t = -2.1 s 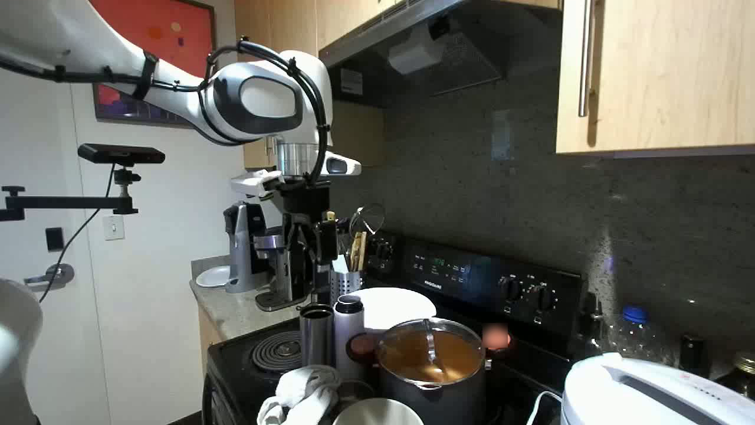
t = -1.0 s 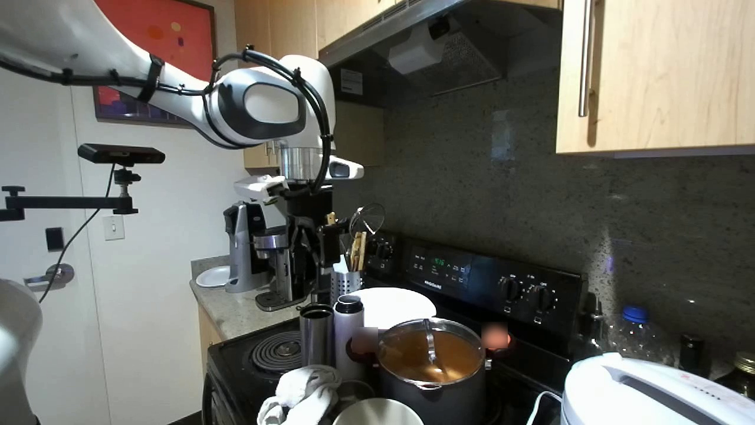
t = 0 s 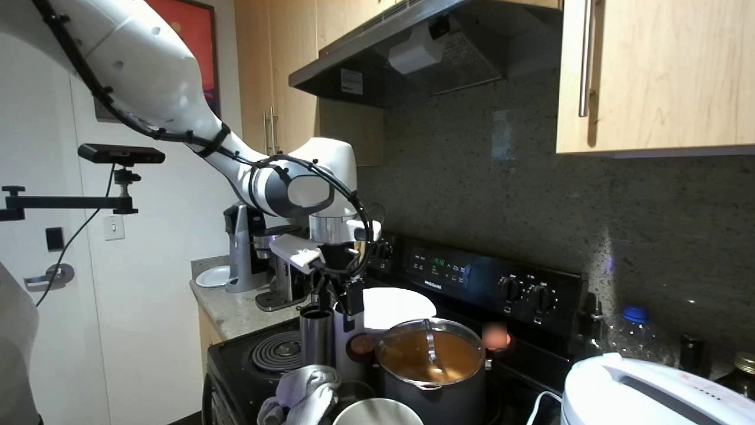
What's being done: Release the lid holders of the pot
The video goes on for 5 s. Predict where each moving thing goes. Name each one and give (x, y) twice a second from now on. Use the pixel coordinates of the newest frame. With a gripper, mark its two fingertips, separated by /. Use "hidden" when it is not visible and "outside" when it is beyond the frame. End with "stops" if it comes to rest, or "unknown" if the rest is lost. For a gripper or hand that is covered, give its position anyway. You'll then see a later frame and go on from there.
orange lid holder: (363, 344) (363, 344) (363, 344) (364, 344) (365, 345) (366, 351) stops
gripper: (350, 327)/(326, 310) (359, 334)/(331, 319) (376, 339)/(347, 326) (395, 345)/(364, 333) (383, 340)/(370, 335) (378, 344)/(372, 341) (380, 352)/(375, 348) (382, 355)/(379, 350) stops

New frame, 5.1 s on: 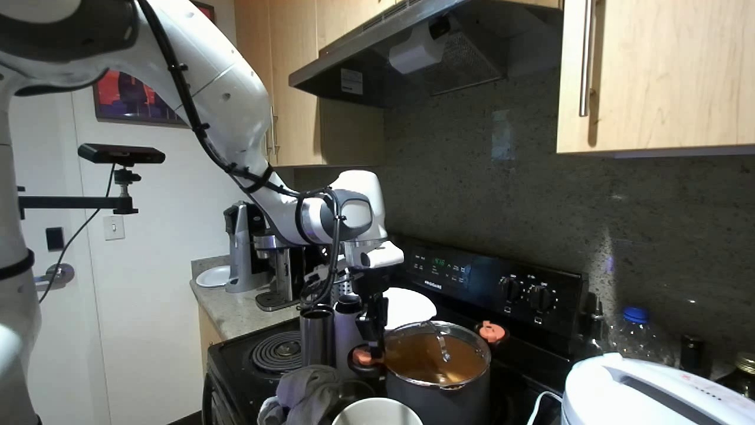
gripper: (379, 355)/(381, 351) (378, 355)/(381, 351) (374, 348)/(384, 332) (380, 308)/(381, 291) (411, 260)/(392, 249) (443, 260)/(414, 253) (476, 284)/(441, 277) (508, 308)/(470, 301) (515, 316)/(475, 307) (513, 323)/(473, 313) (500, 328)/(461, 317)

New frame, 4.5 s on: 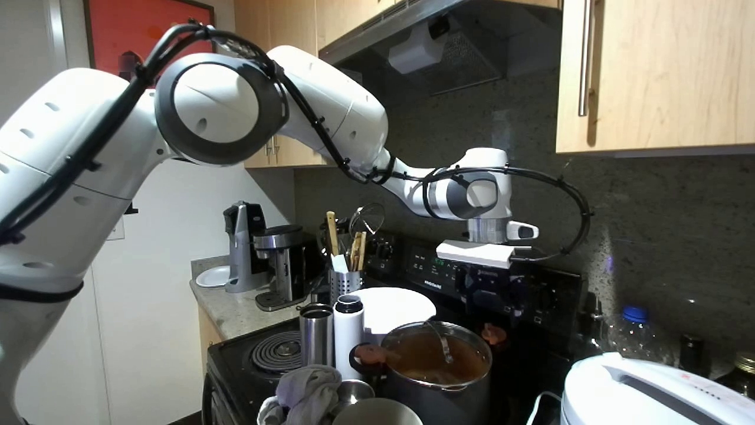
gripper: (513, 324)/(472, 313) (499, 328)/(460, 317) (494, 333)/(456, 322) (493, 336)/(455, 324) (498, 328)/(461, 318) (497, 332)/(476, 326) (492, 333)/(490, 332) (497, 334)/(480, 329) (507, 336)/(469, 325) (503, 340)/(476, 331) (494, 339)/(486, 336)

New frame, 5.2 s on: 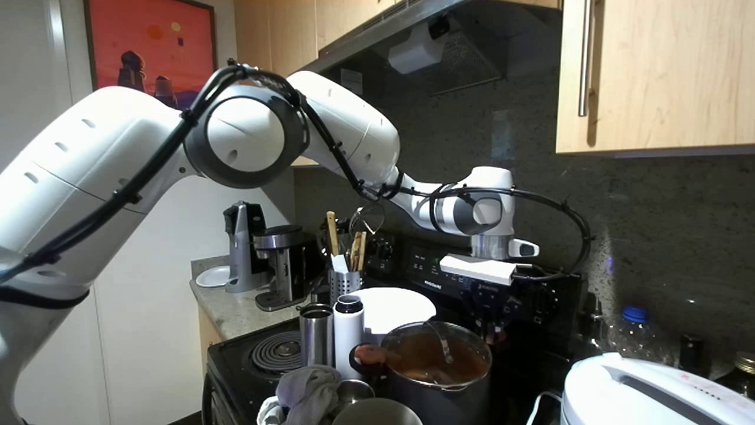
gripper: (494, 339)/(486, 337) (498, 343)/(490, 340) (500, 345)/(493, 342) (496, 344)/(491, 340) (492, 341)/(488, 337) (490, 340)/(488, 337) (488, 339)/(488, 336) (487, 338)/(488, 334) (485, 335)/(487, 332) (481, 330)/(483, 326) (479, 318)/(485, 305)

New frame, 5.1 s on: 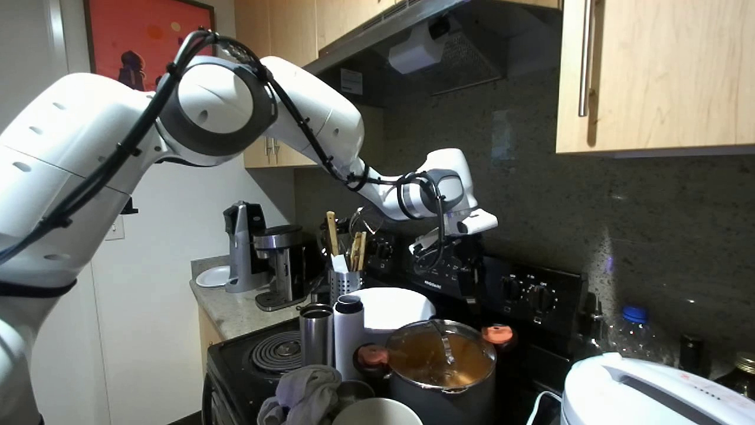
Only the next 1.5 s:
gripper: (477, 311)/(483, 296) (457, 281)/(456, 268) (422, 271)/(417, 260) (378, 260)/(368, 251)

